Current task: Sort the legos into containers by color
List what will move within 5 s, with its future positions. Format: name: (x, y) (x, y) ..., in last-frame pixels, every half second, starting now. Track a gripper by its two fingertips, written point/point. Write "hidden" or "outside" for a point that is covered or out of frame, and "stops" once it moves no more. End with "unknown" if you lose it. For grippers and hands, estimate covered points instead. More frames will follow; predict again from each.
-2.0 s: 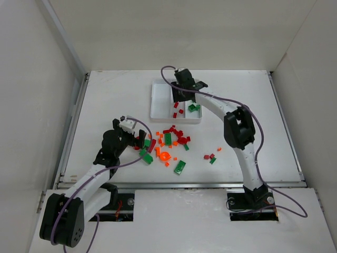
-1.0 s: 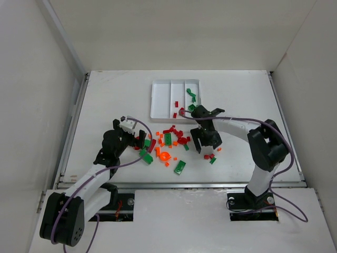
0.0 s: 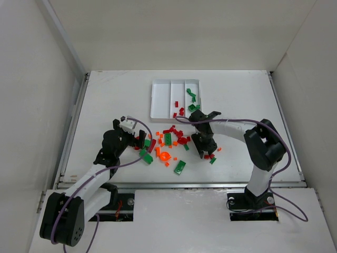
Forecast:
small red brick: (206, 157) (203, 153) hidden (179, 111) stops
tiny orange brick: (219, 149) (219, 149) (219, 149) (219, 149) (219, 149) (220, 155) stops
robot's left gripper: (128, 125)/(145, 133) (128, 125)/(145, 133) (128, 125)/(146, 133) (129, 125)/(146, 133) (129, 125)/(146, 133) (129, 125)/(146, 133) (129, 125)/(146, 133) (122, 117)/(138, 128) (111, 114)/(124, 127) (110, 117)/(125, 129) (111, 119)/(127, 130)
robot's right gripper: (201, 158)/(208, 155) (204, 157)/(207, 156) (175, 105)/(178, 105) (173, 103)/(185, 101) (194, 122)/(209, 119) (206, 155)/(219, 153) (204, 156)/(213, 155) (210, 157)/(210, 157) (206, 156)/(215, 154) (207, 161)/(215, 159) (210, 161)/(214, 160)

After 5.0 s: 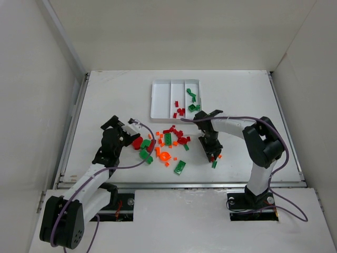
small red brick: (212, 159) (200, 132) hidden (182, 104) (181, 108) stops
robot's left gripper: (111, 119)/(126, 130) (114, 116)/(133, 124) (124, 117)/(142, 124) (125, 117)/(143, 124) (125, 117)/(143, 125) (125, 119)/(143, 127) (125, 120)/(143, 128) (125, 120)/(143, 128) (125, 120)/(143, 128) (124, 120)/(142, 128) (120, 119)/(138, 127)
robot's right gripper: (211, 161)/(214, 160) (199, 138)/(203, 137) (177, 92)/(181, 92) (176, 96)/(181, 96) (185, 101)/(201, 99) (217, 147)/(232, 152) (216, 152)/(226, 157) (214, 153)/(220, 156) (215, 155)/(217, 156) (198, 112)/(200, 112) (160, 95)/(163, 94)

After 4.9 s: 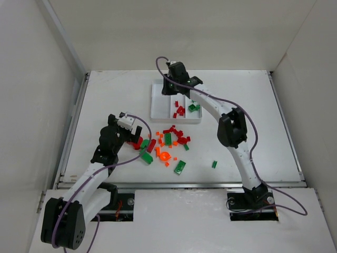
small green brick: (214, 164) (214, 164) (214, 164) (213, 164) (208, 157) (201, 126) (196, 111) (191, 96) stops
robot's left gripper: (120, 120)/(139, 128) (120, 120)/(138, 128) (120, 118)/(139, 127) (129, 114)/(144, 129) (130, 116)/(144, 131) (132, 117)/(145, 132) (137, 114)/(148, 131) (168, 113)/(165, 133) (174, 134)/(182, 147) (175, 155)/(184, 167) (178, 161)/(185, 171)
robot's right gripper: (163, 92)/(165, 92) (153, 98)/(167, 95) (189, 129)/(206, 126) (202, 163)/(219, 163) (209, 163)/(210, 163) (198, 114)/(201, 114) (188, 95)/(201, 94) (193, 94)/(208, 94) (195, 111)/(210, 112) (205, 120)/(221, 122) (211, 124)/(227, 127)

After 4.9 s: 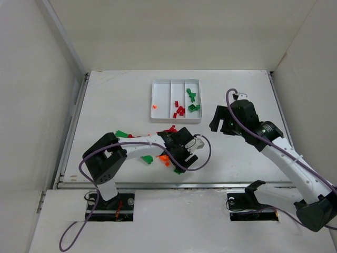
flat green rectangular plate: (180, 167) (180, 167) hidden (152, 93) hidden hidden hidden (194, 102) (194, 102) (194, 102) hidden
robot's left gripper: (177, 161)/(185, 172) (183, 164)/(186, 168) (187, 133)/(190, 137) (152, 90)/(156, 92) (178, 80)/(183, 82) (194, 98)/(199, 99) (183, 89)/(199, 94) (122, 89)/(141, 87) (135, 106)/(149, 120) (140, 128)/(145, 147) (147, 122)/(156, 141)
robot's right gripper: (210, 124)/(227, 127) (213, 124)/(229, 126) (213, 104)/(231, 107) (201, 99)/(218, 101) (207, 97)/(224, 100) (219, 95)/(236, 99) (215, 99)/(233, 101) (191, 134)/(202, 131) (186, 133)/(198, 131) (186, 137)/(199, 134) (186, 134)/(193, 133)

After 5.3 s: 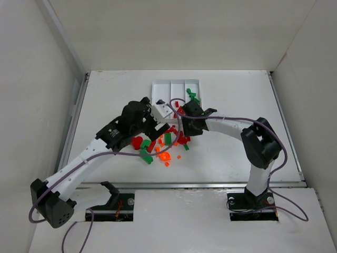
small red brick: (189, 139) (190, 139) hidden hidden hidden (183, 116) stops
robot's left gripper: (148, 111)/(162, 129) (151, 129)/(162, 143) (151, 128)/(162, 142) (147, 125)/(159, 139) (158, 138)/(159, 157) (173, 150)/(161, 164) (172, 153)/(162, 162) (171, 154)/(165, 159) (175, 134)/(173, 142) (161, 108)/(166, 113) (157, 100)/(168, 113)
robot's right gripper: (185, 136)/(192, 135) (187, 137)/(190, 137) (190, 138)/(192, 138) (175, 104)/(177, 103) (175, 106)/(186, 104) (181, 111)/(192, 109) (182, 113)/(193, 111) (183, 115)/(195, 113) (186, 109)/(198, 108) (192, 100)/(204, 100) (192, 99)/(204, 99)

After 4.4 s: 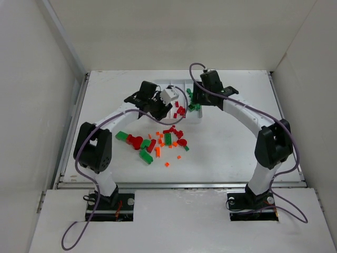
small orange square brick: (167, 164) hidden hidden hidden hidden hidden hidden hidden hidden (166, 113) (166, 113)
robot's left gripper: (162, 110)/(166, 116) (158, 102)/(169, 114) (172, 124)/(169, 142) (174, 160)/(162, 169) (175, 163)/(168, 168) (169, 166)/(166, 168) (175, 153)/(174, 155) (170, 105)/(171, 107) (162, 97)/(173, 110) (168, 94)/(176, 113) (182, 147)/(173, 158)
robot's right gripper: (193, 101)/(205, 101) (192, 99)/(203, 99) (194, 106)/(205, 105) (189, 120)/(200, 118) (190, 119)/(202, 118) (191, 119)/(203, 118) (191, 119)/(203, 118) (197, 106)/(210, 107) (196, 104)/(208, 104) (201, 103)/(214, 103) (204, 116)/(217, 116)

